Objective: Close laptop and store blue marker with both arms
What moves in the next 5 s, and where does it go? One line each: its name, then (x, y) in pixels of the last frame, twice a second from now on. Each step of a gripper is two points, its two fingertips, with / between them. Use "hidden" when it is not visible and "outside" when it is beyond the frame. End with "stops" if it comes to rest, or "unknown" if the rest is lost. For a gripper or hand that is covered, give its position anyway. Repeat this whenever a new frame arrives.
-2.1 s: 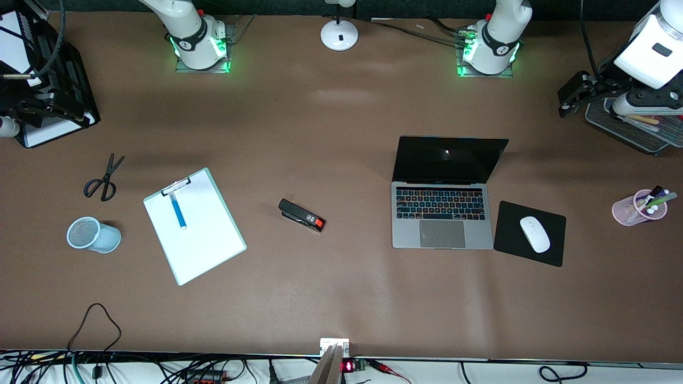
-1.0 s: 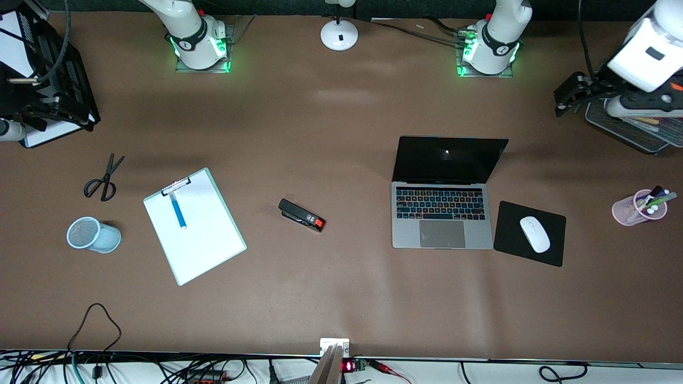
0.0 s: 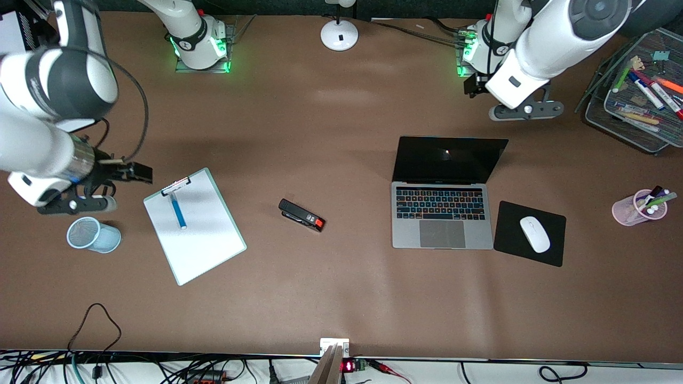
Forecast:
silver laptop: (445, 192) (445, 192) (445, 192) (445, 194) (444, 205) (443, 215) stops
robot's left gripper: (471, 93)/(509, 91) (451, 97)/(486, 94) (447, 111)/(479, 108) (441, 133)/(472, 131) (448, 160)/(480, 158) (451, 197)/(483, 196) (445, 222)/(474, 220) (441, 230)/(468, 227) (456, 237)/(485, 234) (497, 225)/(534, 219) (536, 190)/(580, 182)
robot's right gripper: (112, 183)/(149, 181) (141, 213)/(174, 207) (153, 227)/(183, 215) (160, 234)/(188, 221) (164, 233)/(190, 222) (169, 230)/(190, 220) (173, 227)/(187, 220) (174, 226)/(187, 220) (176, 225)/(186, 220) (179, 224)/(184, 222) (176, 230)/(181, 228)

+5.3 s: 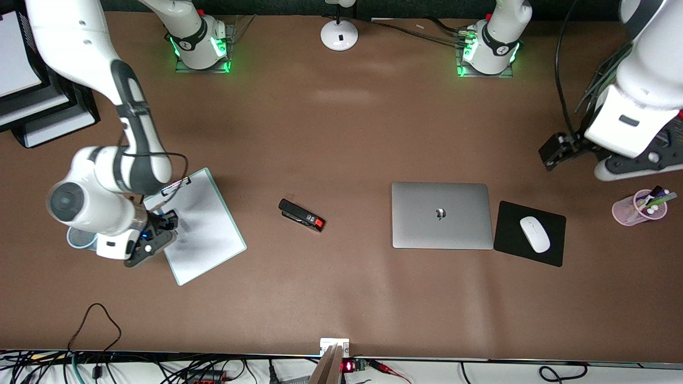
blue marker: (164, 218) (140, 224) (113, 218) (92, 210) (89, 215) (86, 221) (83, 226) (86, 225) (89, 225) (90, 226) (91, 237)
robot's left gripper: (548, 167)/(595, 159) (562, 139)/(613, 132) (570, 122)/(621, 116) (582, 104)/(632, 103) (580, 97)/(628, 97) (578, 98)/(626, 99) (572, 98)/(619, 99) stops
robot's right gripper: (169, 236)/(174, 233) (145, 231)/(149, 226) (119, 223)/(122, 216) (99, 216)/(101, 209) (87, 222)/(89, 215) (83, 225)/(86, 218) (87, 230)/(90, 224) (89, 229)/(92, 223) (93, 227)/(96, 221) (94, 227)/(96, 221) (84, 236)/(94, 212)

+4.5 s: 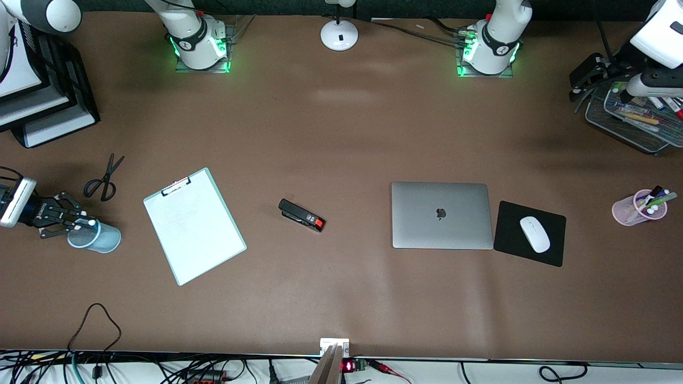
robot's right gripper: (94, 227)/(96, 221) (85, 235)/(94, 212) (61, 235)/(75, 203) (58, 224)/(71, 190) (68, 219)/(82, 184) (87, 216)/(106, 183) (106, 206)/(132, 180) (108, 176)/(147, 164) (39, 162)/(82, 160) (34, 143)/(79, 141) (35, 130)/(78, 130)

